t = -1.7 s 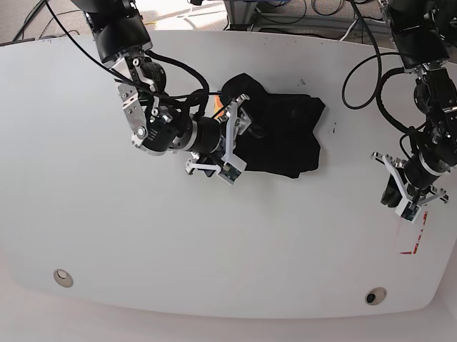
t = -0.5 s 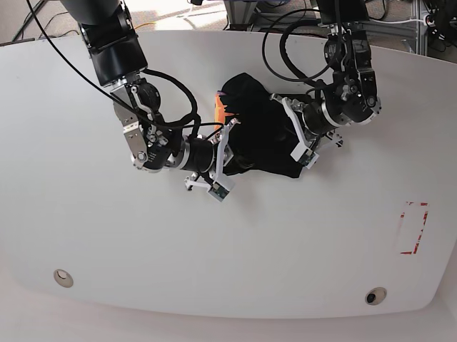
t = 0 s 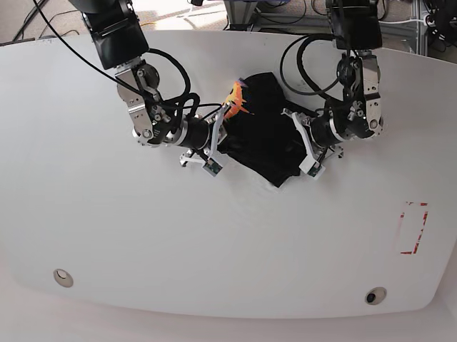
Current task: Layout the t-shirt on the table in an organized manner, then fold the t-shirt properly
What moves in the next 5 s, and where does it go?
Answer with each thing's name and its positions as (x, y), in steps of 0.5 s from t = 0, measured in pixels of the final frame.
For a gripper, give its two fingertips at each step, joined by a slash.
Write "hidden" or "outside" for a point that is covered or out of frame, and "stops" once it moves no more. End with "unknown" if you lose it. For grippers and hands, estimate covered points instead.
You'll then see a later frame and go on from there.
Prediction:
black t-shirt with orange print: (270, 132) (277, 139) (281, 143) (282, 143) (286, 144) (297, 150) (304, 152) (304, 152) (307, 150) (310, 147) (360, 130)
robot's left gripper: (287, 152)/(284, 150) (283, 181)/(280, 180) (295, 200)/(292, 197) (289, 150)/(286, 147) (288, 152)/(285, 150) (315, 162)/(312, 159) (306, 196)/(302, 193) (279, 202)/(275, 200) (290, 190)/(286, 189) (293, 172)/(289, 171) (353, 153)/(349, 152)
robot's right gripper: (242, 146)/(240, 149) (247, 125)/(244, 128) (252, 165)/(250, 168) (265, 164)/(262, 167) (264, 135)/(261, 138) (269, 126)/(266, 130) (235, 155)/(232, 158) (221, 157)/(218, 161) (221, 154)/(218, 158) (220, 150)/(217, 154) (212, 152)/(209, 155)

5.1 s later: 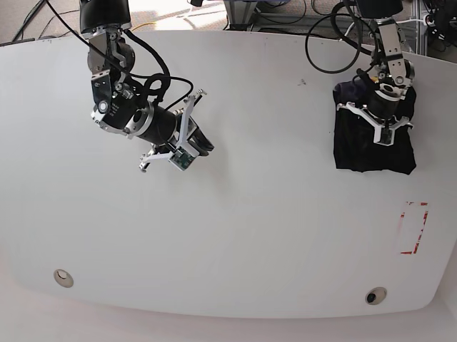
black t-shirt with orange print: (374, 126) (406, 117) (419, 114) (419, 114) (425, 116) (436, 120) (438, 120) (441, 120) (443, 120) stops
robot's left gripper: (368, 149)/(364, 148) (411, 140)/(411, 140) (387, 149)/(386, 149) (373, 115)/(372, 115) (400, 108)/(399, 107) (414, 113)/(414, 113) (404, 139)/(404, 139) (417, 133)/(416, 133) (432, 134)/(432, 134) (394, 156)/(394, 156) (343, 161)/(342, 161)
robot's right gripper: (210, 151)/(206, 154) (207, 149)/(204, 152) (207, 149)/(204, 152) (207, 149)/(204, 152) (201, 152)/(198, 156) (201, 152)/(198, 156) (202, 152)/(198, 156) (201, 153)/(198, 156) (201, 153)/(198, 156) (184, 164)/(180, 167) (149, 157)/(145, 159)

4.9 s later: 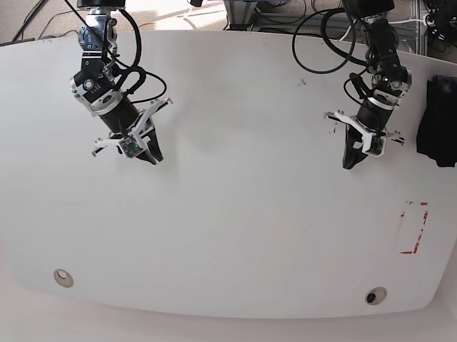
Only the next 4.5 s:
robot's left gripper: (350, 169)/(350, 169) (339, 129)/(339, 129) (330, 70)/(329, 70) (324, 16)/(323, 16) outside outside outside outside outside (311, 9)/(311, 9)
robot's right gripper: (161, 161)/(157, 164) (130, 119)/(126, 121) (133, 63)/(129, 65) (132, 16)/(131, 17) outside outside outside outside (171, 2)/(171, 2) (175, 9)/(174, 9)

